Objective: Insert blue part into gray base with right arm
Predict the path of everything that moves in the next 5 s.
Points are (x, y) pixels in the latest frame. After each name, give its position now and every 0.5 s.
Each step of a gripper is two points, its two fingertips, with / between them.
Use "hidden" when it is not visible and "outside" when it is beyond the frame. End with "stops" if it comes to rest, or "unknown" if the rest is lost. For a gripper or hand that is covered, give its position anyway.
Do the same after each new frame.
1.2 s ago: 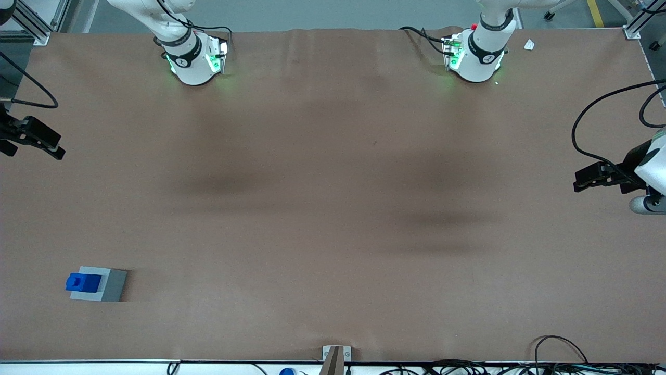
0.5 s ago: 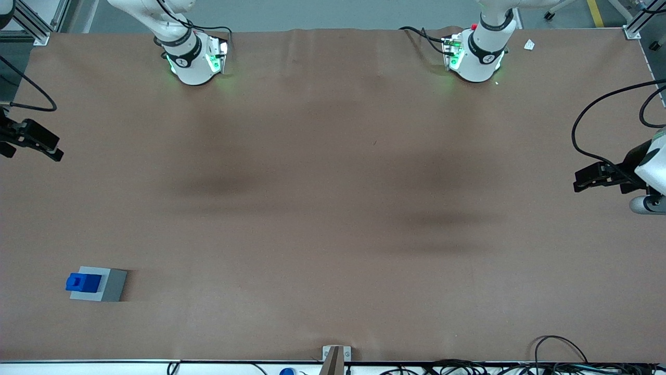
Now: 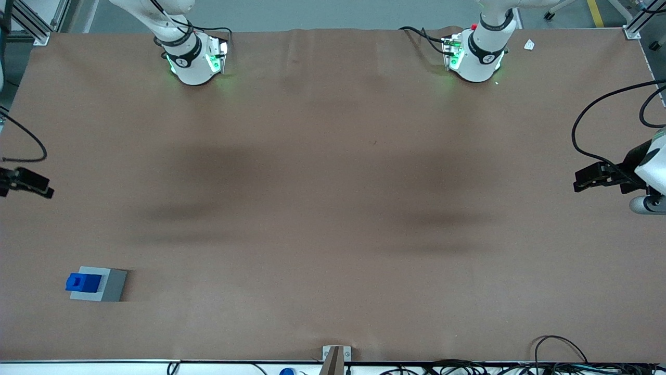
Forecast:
blue part: (84, 282) (84, 282) (84, 282) (84, 282) (84, 282) (84, 282) (84, 282) (83, 283) (81, 286) (100, 292) (138, 292)
gripper: (11, 194)/(52, 195) (53, 248)/(87, 248) (57, 265)/(88, 269) (64, 278)/(94, 282) (66, 281)/(95, 285) (70, 282)/(94, 286) (75, 282)/(91, 285) (75, 283)/(91, 285) (66, 284)/(82, 286) (90, 292)/(108, 292) (136, 291)/(152, 293)

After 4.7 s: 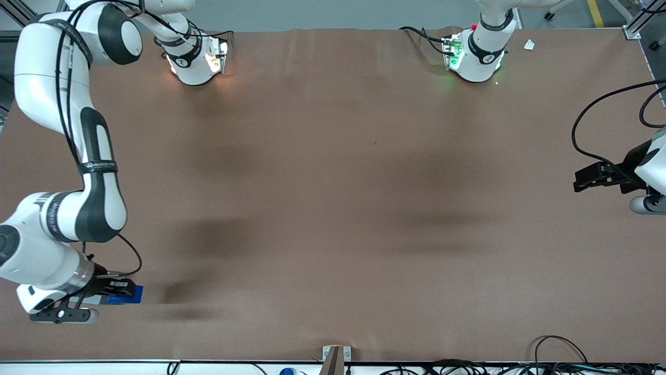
blue part: (126, 294) (147, 291) (166, 289) (171, 288) stops
gripper: (115, 294)/(132, 294) (143, 289)/(158, 292) (160, 287)/(175, 289) (162, 287)/(177, 289) (160, 287)/(175, 289) (161, 284)/(176, 286) (161, 284)/(176, 286) (155, 280)/(181, 285) (108, 287)/(139, 292) (36, 234)/(75, 240) (5, 168)/(48, 174)

